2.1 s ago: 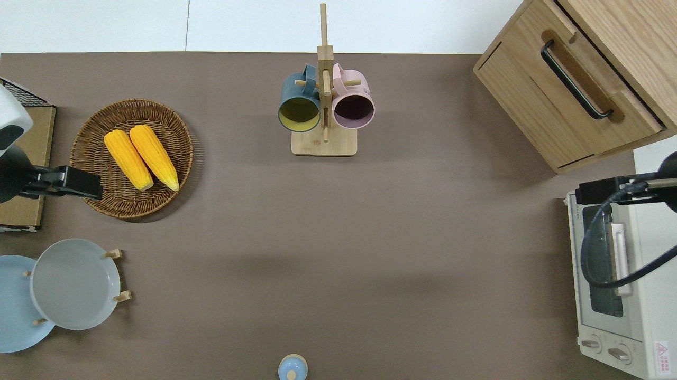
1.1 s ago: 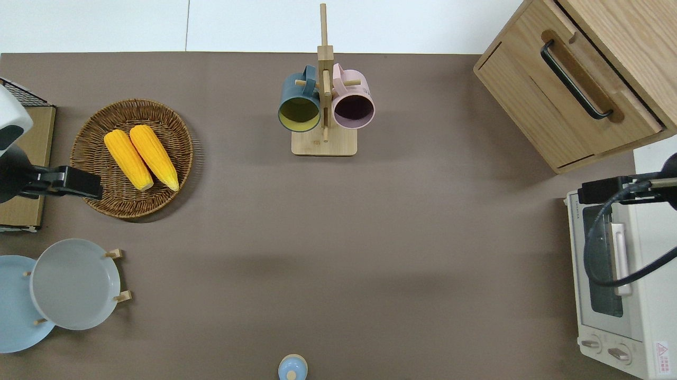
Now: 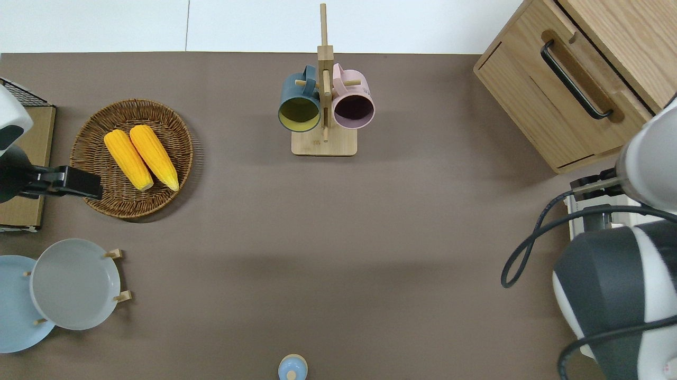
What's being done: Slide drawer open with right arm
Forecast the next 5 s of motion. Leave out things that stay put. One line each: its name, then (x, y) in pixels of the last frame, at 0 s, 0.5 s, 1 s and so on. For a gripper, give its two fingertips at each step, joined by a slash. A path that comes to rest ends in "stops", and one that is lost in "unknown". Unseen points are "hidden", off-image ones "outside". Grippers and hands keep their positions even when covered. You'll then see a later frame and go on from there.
robot's right gripper: (675, 169)/(601, 187) (671, 137)/(599, 165) (655, 99)/(593, 134) (599, 87)/(553, 119) (573, 83)/(540, 112) (574, 60)/(543, 91) (576, 62)/(546, 89) (587, 51)/(556, 78) (582, 54)/(553, 79) (584, 52)/(576, 59) (584, 51)/(578, 57)

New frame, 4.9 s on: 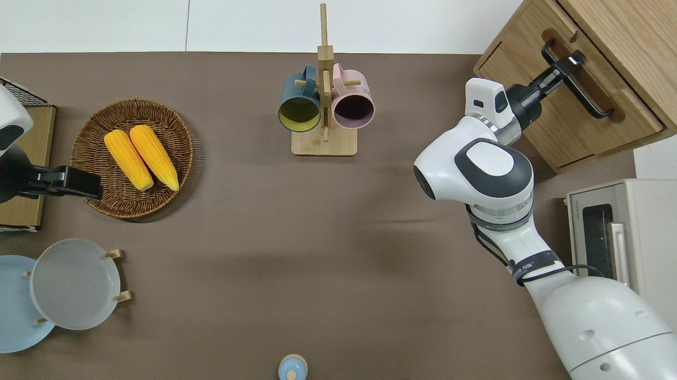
wooden drawer with black handle: (641, 38) (639, 38) (636, 40) (614, 54) (590, 71) (567, 87) (553, 96) (536, 108) (535, 111) stops
small green packet: hidden hidden hidden hidden hidden (534, 124) (520, 133) (503, 145) (502, 148) stops
robot's right gripper: (584, 51)/(578, 57) (582, 52)/(576, 57) (572, 58)/(566, 63) (553, 70)/(547, 75) (524, 89)/(519, 94) (499, 105)/(495, 109) (478, 119)/(474, 123) (464, 130)/(461, 133) (448, 130)/(435, 144) (446, 130)/(431, 145) (435, 140)/(407, 154)

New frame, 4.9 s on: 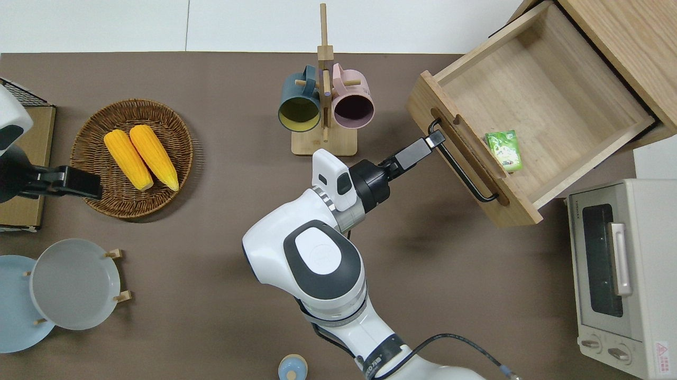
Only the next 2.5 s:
robot's right gripper: (441, 135)/(418, 150) (448, 158)/(401, 168) (568, 169)/(494, 170) (636, 165)/(568, 167) (645, 169)/(587, 172) (650, 172)/(594, 177)

